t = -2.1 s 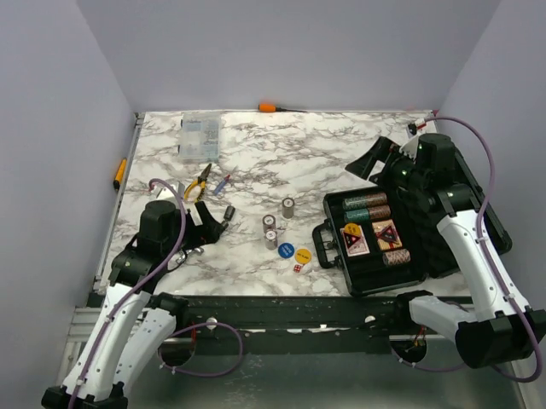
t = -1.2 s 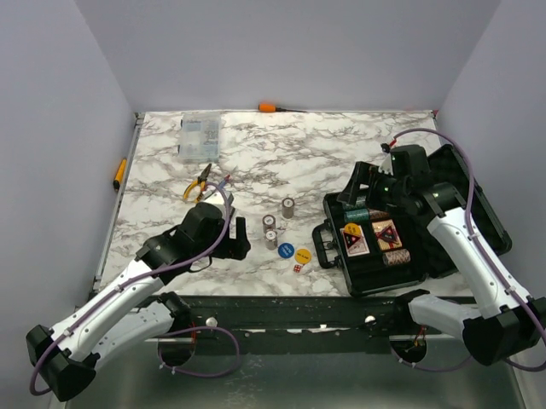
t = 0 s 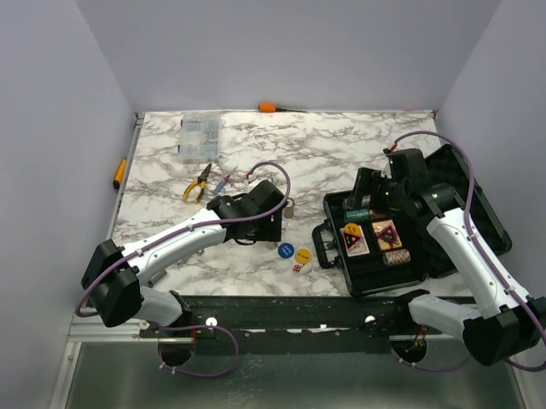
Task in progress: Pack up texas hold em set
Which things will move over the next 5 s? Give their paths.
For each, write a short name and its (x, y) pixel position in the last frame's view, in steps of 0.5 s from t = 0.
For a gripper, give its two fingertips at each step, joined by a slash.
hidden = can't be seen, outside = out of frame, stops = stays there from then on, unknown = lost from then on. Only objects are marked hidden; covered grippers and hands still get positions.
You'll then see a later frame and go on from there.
orange-and-grey poker chip stack: (271, 239) hidden (271, 239) (271, 239) (271, 239) (271, 239) hidden hidden (272, 244) (285, 251) (301, 252)
robot's left gripper: (254, 234)/(277, 236) (257, 239)/(280, 239) (263, 238)/(284, 240) (262, 236)/(278, 238) (264, 235)/(277, 237) (264, 237)/(278, 238) (265, 240)/(277, 241) (260, 240)/(272, 241) (260, 245)/(272, 244) (272, 252)/(283, 251) (290, 254)/(300, 252)
robot's right gripper: (348, 203)/(377, 208) (353, 208)/(382, 214) (354, 210)/(384, 216) (354, 210)/(384, 216) (354, 211)/(384, 216) (355, 211)/(385, 216) (355, 210)/(385, 216) (355, 208)/(385, 215) (355, 197)/(385, 206) (364, 186)/(391, 198) (385, 171)/(408, 181)

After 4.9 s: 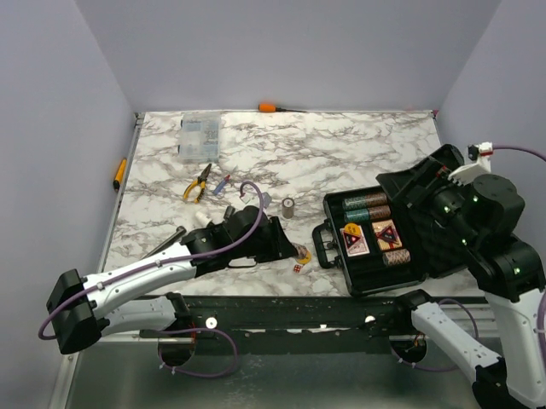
orange-and-grey poker chip stack: (298, 251) (315, 254) (335, 256) (352, 259) (369, 258) (378, 260) (384, 264) (383, 265) (378, 259) (380, 258) (375, 261)
robot's left gripper: (287, 254)/(297, 252) (301, 257)/(311, 255) (326, 256)/(335, 254) (341, 261)/(350, 257) (360, 261)/(369, 255) (370, 262)/(379, 257) (376, 266)/(385, 261) (374, 268)/(383, 263) (369, 260)/(378, 254) (373, 258)/(383, 253) (372, 264)/(384, 258)
robot's right gripper: (380, 174)/(404, 185) (402, 164)/(426, 172) (409, 165)/(435, 173) (414, 168)/(441, 176) (416, 175)/(444, 184) (419, 178)/(447, 187) (423, 179)/(450, 189) (423, 180)/(451, 190) (427, 182)/(453, 193) (426, 182)/(452, 193) (423, 184)/(448, 196)

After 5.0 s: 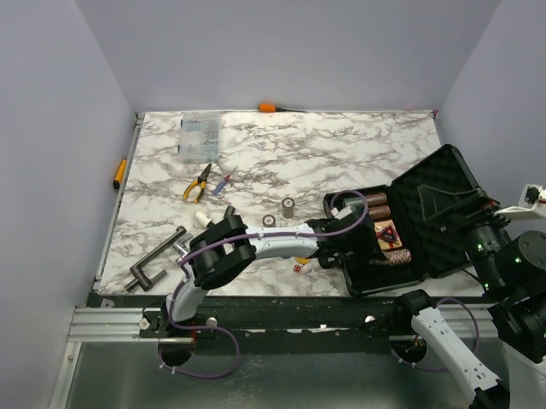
robot's left gripper: (372, 265)/(384, 258) (366, 270)/(389, 259) (356, 247)/(379, 239) (279, 231)/(303, 227) (222, 234)/(247, 231) (201, 245)/(225, 241) (190, 247)/(213, 243) (189, 249)/(212, 245) stops
robot's right gripper: (423, 184)/(448, 196) (422, 184)/(445, 197) (416, 183)/(441, 198) (375, 218)/(396, 231) (365, 265)/(370, 268) (358, 262)/(359, 263) (363, 262)/(364, 263) (358, 233)/(369, 239) (333, 211)/(358, 217) (324, 212)/(342, 214) (325, 206)/(331, 206)

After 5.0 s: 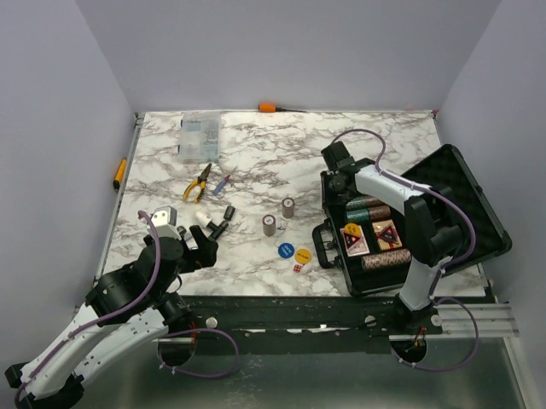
orange-and-grey poker chip stack: (374, 262) (369, 258) (357, 239) (355, 231) stops
black poker case: (414, 226) (410, 223) (396, 204) (391, 195) stops
robot's left gripper: (186, 248)/(216, 244) (184, 247)/(214, 243) (183, 247)/(213, 242) (182, 247)/(212, 241) (182, 247)/(212, 241) (191, 242)/(222, 241) (233, 228)/(262, 234) (258, 218)/(283, 227) (259, 218)/(280, 226) (264, 218)/(280, 224) (263, 223)/(277, 227)
robot's right gripper: (325, 206)/(331, 206) (324, 202)/(328, 201) (313, 185)/(316, 185) (307, 180)/(315, 177) (307, 152)/(326, 148) (329, 183)/(355, 183) (342, 199)/(368, 205) (353, 205)/(379, 211) stops

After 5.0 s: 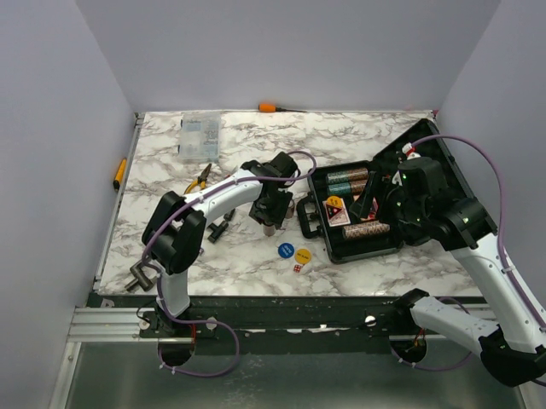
red-brown poker chip stack: (269, 225) (270, 226) (270, 228) (276, 223) (287, 219) (309, 229) (336, 243) (354, 236) (371, 231) (379, 234) (386, 236)
robot's left gripper: (263, 223)/(277, 227) (265, 225)/(275, 228) (265, 227)/(275, 230) (267, 224)/(277, 226) (276, 216)/(286, 217) (293, 229)/(301, 229) (326, 245)/(335, 243) (346, 237)/(354, 232) (362, 233)/(370, 226) (370, 236)/(378, 229) (379, 239)/(386, 232)
robot's right gripper: (352, 207)/(378, 213) (352, 207)/(378, 213) (351, 207)/(377, 213) (350, 202)/(377, 216) (362, 194)/(382, 217) (376, 185)/(391, 211) (393, 182)/(405, 209) (407, 181)/(417, 209) (408, 180)/(418, 209) (409, 179)/(422, 206) (407, 176)/(424, 203)

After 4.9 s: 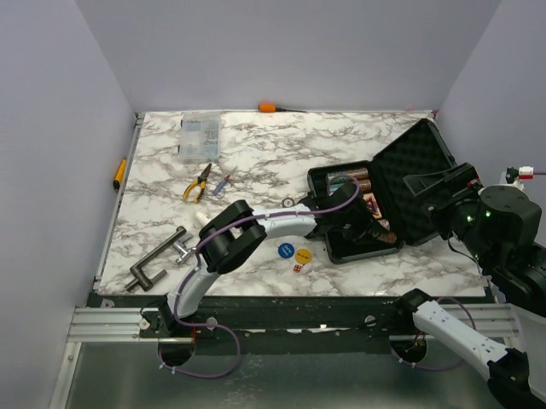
robot's left gripper: (379, 239)/(386, 232) (382, 242)/(389, 234) (384, 244)/(391, 237) (380, 251)/(395, 236) (367, 254)/(384, 242) (364, 247)/(369, 244) (368, 243)/(372, 241) (364, 242)/(369, 239) (374, 244)/(379, 241) (364, 246)/(374, 242) (344, 228)/(360, 225)
robot's right gripper: (407, 177)/(424, 203) (403, 175)/(422, 201) (401, 176)/(420, 201) (400, 176)/(419, 201) (402, 177)/(420, 202) (403, 179)/(421, 204) (405, 182)/(422, 208) (407, 186)/(424, 212) (410, 194)/(426, 221) (413, 196)/(429, 223) (409, 194)/(427, 220)

